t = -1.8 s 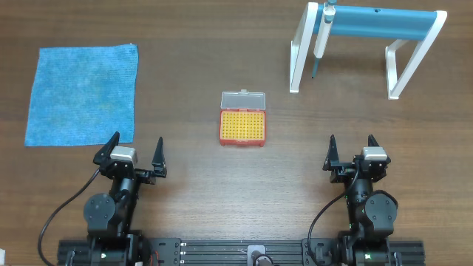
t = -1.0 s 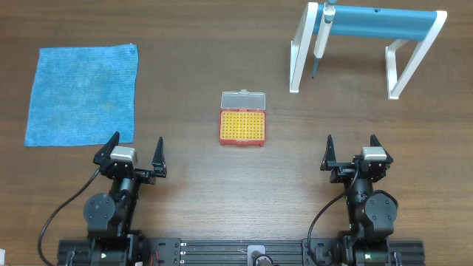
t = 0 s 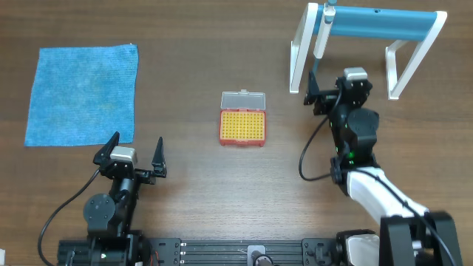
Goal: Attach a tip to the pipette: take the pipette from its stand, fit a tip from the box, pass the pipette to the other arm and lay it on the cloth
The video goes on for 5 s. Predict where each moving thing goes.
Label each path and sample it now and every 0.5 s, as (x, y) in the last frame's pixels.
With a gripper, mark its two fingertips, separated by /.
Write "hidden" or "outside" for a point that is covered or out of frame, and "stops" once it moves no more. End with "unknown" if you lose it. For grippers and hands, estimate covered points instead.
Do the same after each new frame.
white and blue pipette: (323, 35) (323, 35) (323, 35) (323, 35) (323, 35) (326, 35) (340, 35) (338, 34) (312, 55) (266, 92) (243, 98)
robot's right gripper: (311, 64)/(348, 62) (311, 45)/(348, 44) (314, 38)/(351, 39) (315, 34)/(351, 35) (314, 30)/(350, 31) (322, 32)/(340, 33) (329, 32)/(334, 33) (331, 30)/(336, 31) (301, 46)/(306, 45) (238, 97)/(242, 94) (227, 99)/(231, 96)

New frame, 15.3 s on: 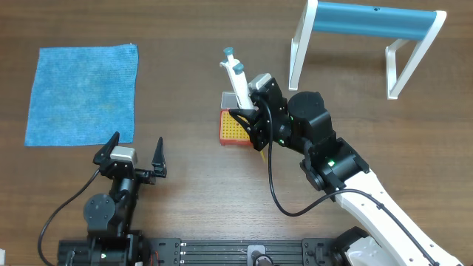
white and blue pipette: (242, 92) (237, 101) (233, 109) (231, 108) (230, 101) (228, 103) (228, 107) (184, 100) (102, 116) (75, 96) (85, 72)
yellow pipette tip: (262, 156) (257, 168) (252, 179) (247, 180) (243, 173) (244, 176) (241, 177) (214, 159) (133, 177) hidden hidden
robot's left gripper: (120, 133)/(160, 137) (130, 130)/(167, 138) (158, 136)/(160, 135) (175, 81)/(179, 80) (224, 79)/(221, 96) (237, 86)/(233, 105) (239, 91)/(238, 93) (186, 81)/(188, 80) (95, 118)/(100, 115) (40, 58)/(46, 56) (80, 62)/(86, 62)
robot's right gripper: (230, 109)/(233, 105) (223, 123)/(226, 120) (217, 133)/(220, 131) (215, 137)/(217, 135) (211, 126)/(213, 123) (210, 129)/(212, 127) (209, 135)/(211, 131) (228, 130)/(244, 120) (258, 112)/(281, 108) (259, 110)/(282, 110) (244, 122)/(267, 126)

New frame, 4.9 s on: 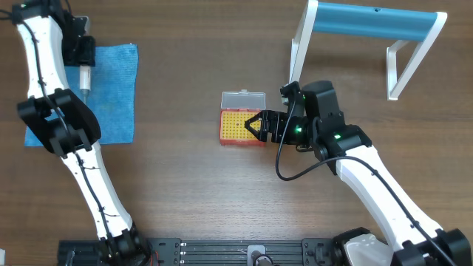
white and blue pipette: (85, 71) (83, 76) (81, 81) (79, 86) (80, 90) stops
robot's left gripper: (82, 61)/(88, 60) (68, 75)/(73, 74) (72, 75)/(78, 75) (77, 73)/(84, 73) (71, 75)/(92, 74) (52, 73)/(85, 69) (21, 90)/(67, 82) (78, 214)/(131, 210) (85, 218)/(136, 213) (85, 218)/(136, 213) (85, 159)/(139, 171)
robot's right gripper: (245, 121)/(268, 125) (238, 123)/(261, 126) (237, 119)/(259, 122) (238, 117)/(261, 121) (238, 117)/(261, 121) (253, 101)/(278, 102) (318, 124)/(357, 118) (346, 183)/(389, 178) (370, 173)/(409, 185) stops

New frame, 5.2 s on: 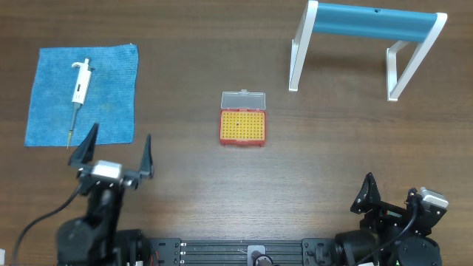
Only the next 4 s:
robot's left gripper: (98, 125)/(147, 135) (124, 131)/(163, 140) stops
robot's right gripper: (371, 172)/(409, 185) (371, 172)/(410, 185) (371, 172)/(410, 185) (376, 149)/(414, 163) (342, 132)/(380, 135) stops

